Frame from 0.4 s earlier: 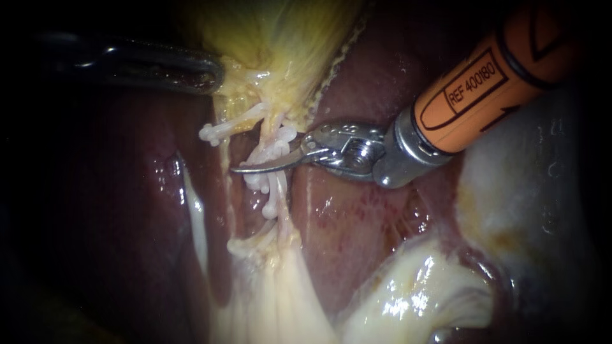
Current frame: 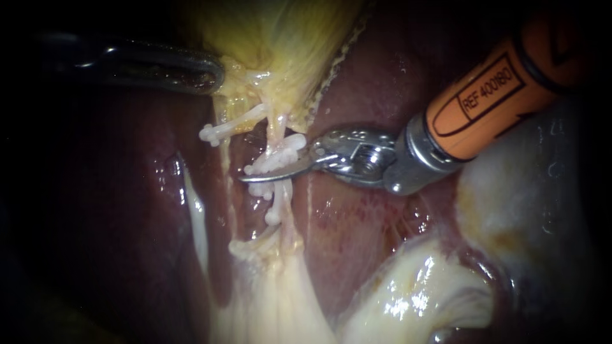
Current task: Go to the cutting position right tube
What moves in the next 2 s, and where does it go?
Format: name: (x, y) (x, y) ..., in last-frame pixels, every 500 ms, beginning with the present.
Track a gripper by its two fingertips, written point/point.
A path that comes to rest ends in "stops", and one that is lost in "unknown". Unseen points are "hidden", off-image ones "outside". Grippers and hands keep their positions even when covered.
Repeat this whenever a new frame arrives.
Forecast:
right gripper: (239, 179)/(258, 155) (273, 194)/(283, 160) (268, 199)/(279, 164) (244, 205)/(255, 170) (229, 208)/(240, 174)

